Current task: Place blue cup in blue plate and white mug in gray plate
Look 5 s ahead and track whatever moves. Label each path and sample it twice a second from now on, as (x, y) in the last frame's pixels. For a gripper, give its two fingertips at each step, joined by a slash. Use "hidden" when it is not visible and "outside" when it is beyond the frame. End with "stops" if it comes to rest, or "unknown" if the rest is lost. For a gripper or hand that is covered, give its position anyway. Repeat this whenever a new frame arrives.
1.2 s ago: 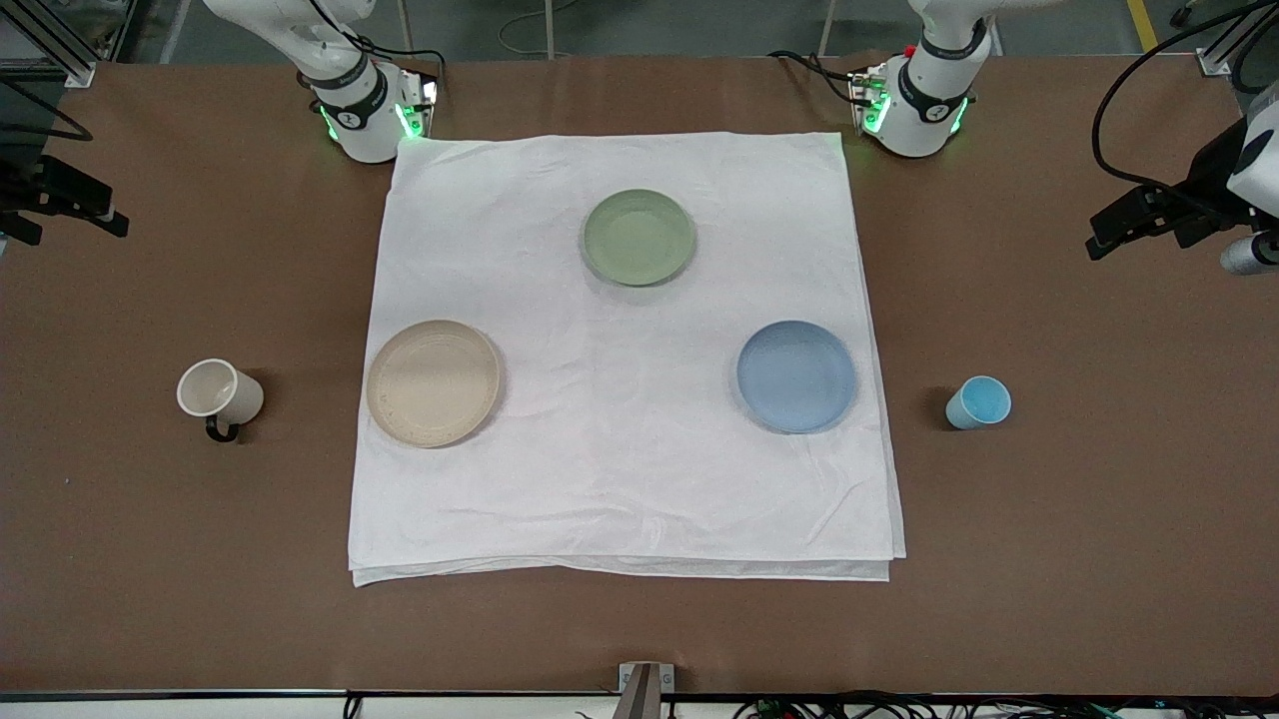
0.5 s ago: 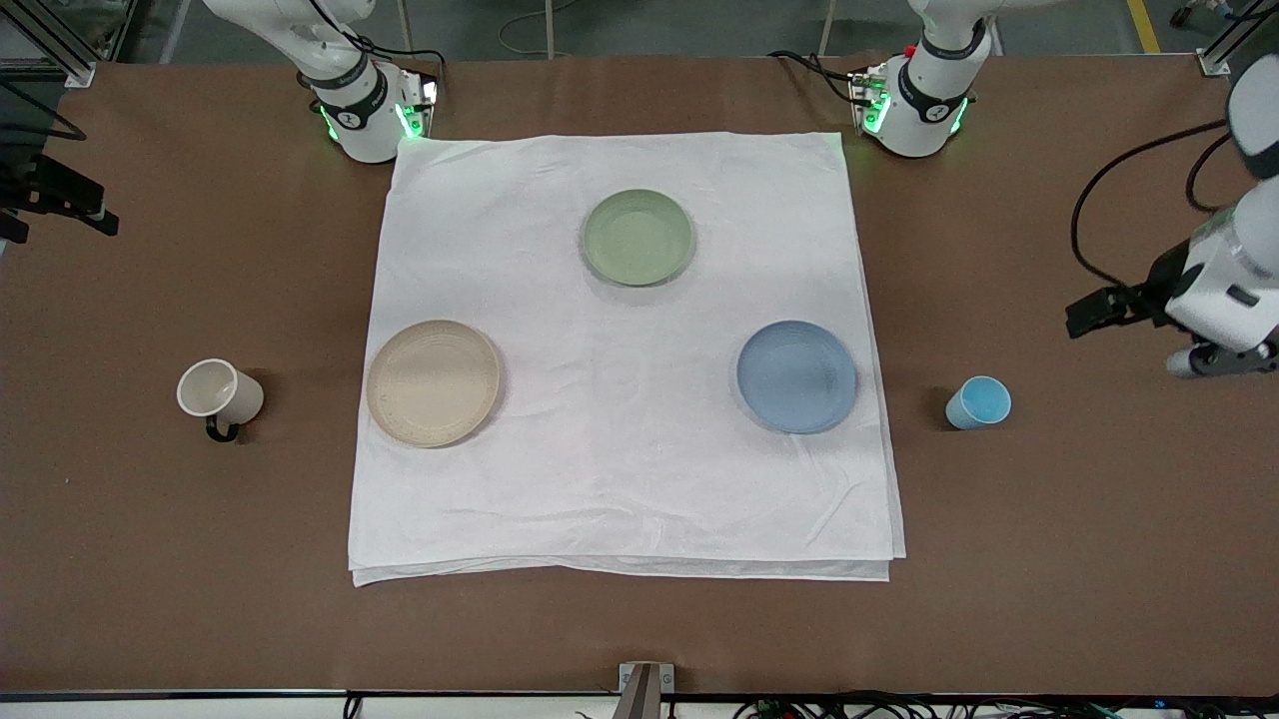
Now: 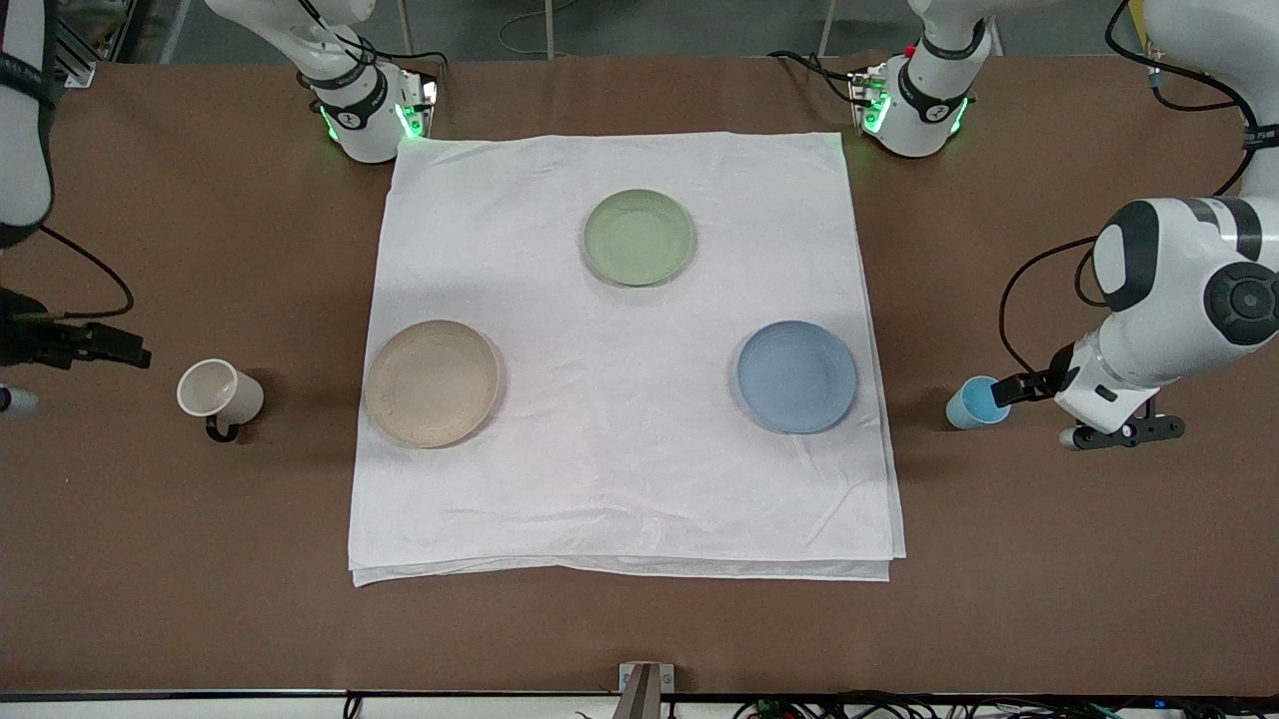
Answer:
blue cup: (977, 403) (976, 405) (974, 407) (926, 394) (850, 371) (806, 366) stops
white mug with black handle: (220, 395) (220, 395) (220, 395) (222, 395) (226, 395) (278, 389) (366, 379) (404, 375) (416, 375) stops
robot's left gripper: (1001, 400)/(1061, 392) (987, 392)/(1029, 384) (990, 397)/(994, 396) (946, 391)/(948, 390) (858, 368)/(860, 368) (814, 363)/(830, 361) (851, 381)/(906, 369) (992, 360)/(1059, 338) (1072, 286)/(1153, 268) (1112, 261)/(1194, 246) (1104, 253)/(1186, 242)
robot's right gripper: (74, 363)/(146, 362) (137, 413)/(199, 414) (176, 427)/(230, 426) (195, 426)/(233, 425) (214, 424)/(225, 424) (249, 424)/(259, 425) (361, 406)/(371, 409) (396, 403)/(406, 405) (381, 401)/(416, 410) (284, 400)/(341, 408) (131, 375)/(198, 378)

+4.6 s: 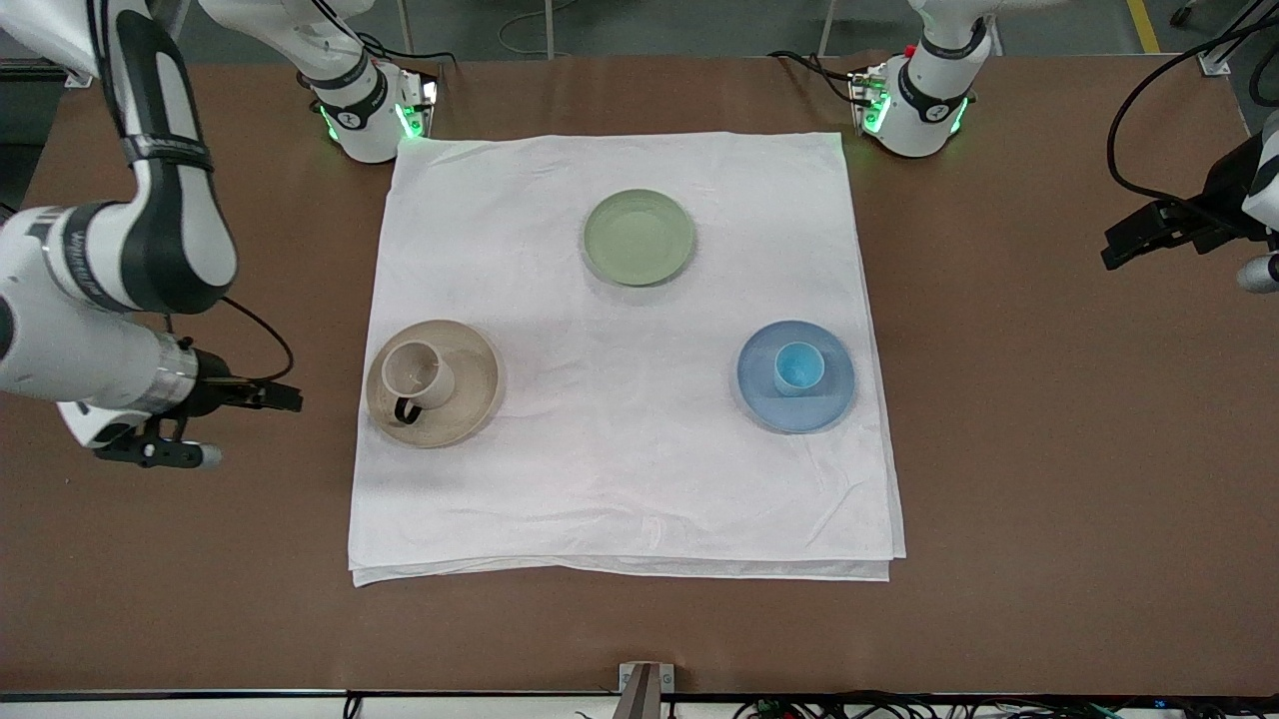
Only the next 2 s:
robot's left gripper: (1109, 261)/(1192, 247) (1103, 249)/(1185, 239) (1099, 226)/(1181, 215) stops
robot's right gripper: (236, 398)/(296, 403) (108, 368)/(178, 372) (100, 356)/(173, 358) (80, 345)/(154, 348) (65, 293)/(140, 295)

